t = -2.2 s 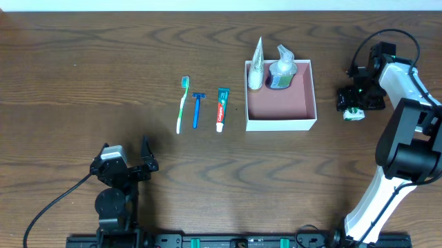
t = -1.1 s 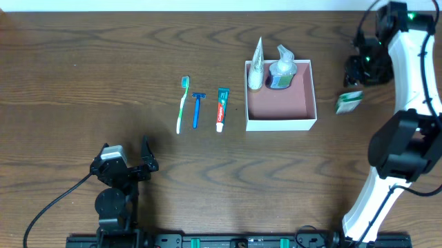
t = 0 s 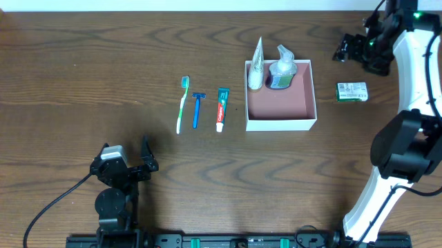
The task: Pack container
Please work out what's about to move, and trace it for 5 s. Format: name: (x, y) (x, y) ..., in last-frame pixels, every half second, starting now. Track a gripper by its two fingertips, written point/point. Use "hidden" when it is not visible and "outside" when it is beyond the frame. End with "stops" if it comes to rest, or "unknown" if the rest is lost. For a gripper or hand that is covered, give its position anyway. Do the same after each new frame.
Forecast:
green and white soap box: (352, 92) (352, 92) (352, 92) (352, 92) (352, 92) (352, 92) (352, 95) (357, 92) (363, 83) (359, 77) (325, 79)
robot's right gripper: (333, 57)/(363, 70) (339, 64)/(349, 88) (349, 72)/(359, 101) (349, 76)/(359, 104) (347, 80)/(356, 108) (351, 84)/(359, 111) (348, 89)/(356, 115) (349, 95)/(354, 111) (349, 95)/(357, 108) (352, 66)/(367, 75) (294, 70)/(312, 74)

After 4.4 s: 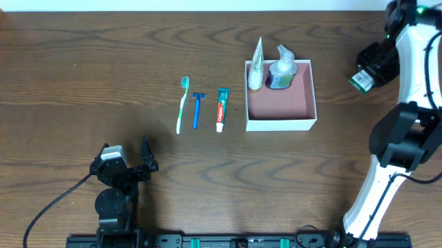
green and white soap box: (367, 76) (334, 79) (302, 81) (298, 89) (294, 94) (290, 99) stops
robot's left gripper: (108, 144)/(144, 138) (108, 144)/(144, 138) (108, 144)/(144, 138) (108, 144)/(144, 138) (108, 144)/(144, 138) (108, 144)/(144, 138) (108, 144)/(144, 138) (108, 144)/(144, 138) (108, 144)/(144, 138) (128, 130)/(163, 134) (167, 82)/(196, 94)
robot's right gripper: (359, 73)/(372, 84) (300, 67)/(317, 71) (293, 83)/(311, 85) (286, 90)/(304, 91) (284, 95)/(303, 95) (290, 97)/(313, 97) (321, 55)/(356, 63) (370, 61)/(402, 79) (363, 73)/(393, 91) stops

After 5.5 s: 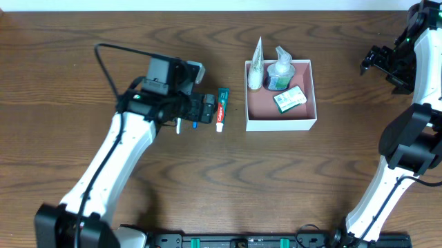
toothpaste tube: (222, 109) (222, 109) (222, 109) (222, 109) (222, 109) (222, 109) (222, 109) (221, 109) (219, 96) (234, 79) (277, 83)
robot's left gripper: (187, 97)/(217, 106) (194, 107)/(224, 115) (197, 96)/(226, 103) (206, 107)/(235, 114) (205, 110)/(234, 116) (205, 110)/(234, 116) (206, 109)/(234, 115) (217, 111)/(224, 113) (216, 109)/(222, 110) (213, 59)/(220, 60) (283, 79)/(290, 84)

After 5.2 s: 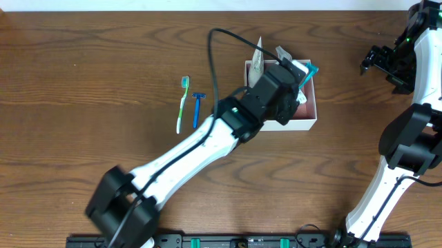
toothpaste tube: (294, 84) hidden (277, 120) stops
robot's left gripper: (289, 90)/(295, 95) (280, 93)/(287, 99) (269, 87)/(286, 100) (191, 82)/(216, 91) (178, 99)/(199, 102) (187, 108)/(207, 111) (189, 111)/(208, 113) (191, 109)/(210, 112) (190, 110)/(209, 113) (194, 111)/(205, 113) (196, 111)/(200, 112)

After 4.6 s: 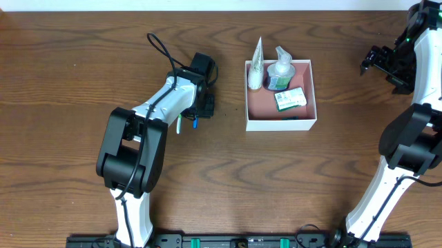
blue razor: (197, 110) (197, 108) (207, 104) (256, 88) (294, 74) hidden (290, 106) stops
robot's left gripper: (194, 111)/(205, 113) (196, 111)/(198, 111) (196, 103)/(197, 103) (227, 54)/(228, 54) (294, 83)/(295, 84) (286, 97)/(289, 99) (279, 95)/(287, 101) (204, 76)/(219, 83) (158, 90)/(172, 92) (169, 102)/(181, 103) (175, 107)/(187, 108)

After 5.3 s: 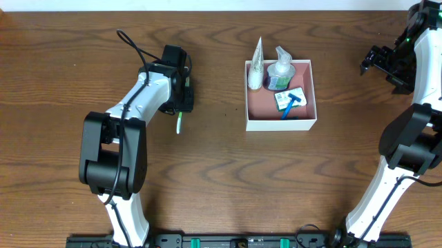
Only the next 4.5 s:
green and white toothbrush: (182, 104) (182, 104) (182, 104) (182, 103) (191, 99) (237, 83) (282, 68) (280, 78) (277, 89) (276, 94)
robot's left gripper: (175, 106)/(187, 107) (175, 106)/(187, 107) (175, 109)/(187, 110) (180, 109)/(182, 109) (180, 102)/(181, 102) (196, 50)/(197, 50) (282, 73)/(282, 74) (280, 84)/(282, 85) (271, 83)/(282, 91) (225, 77)/(259, 98)

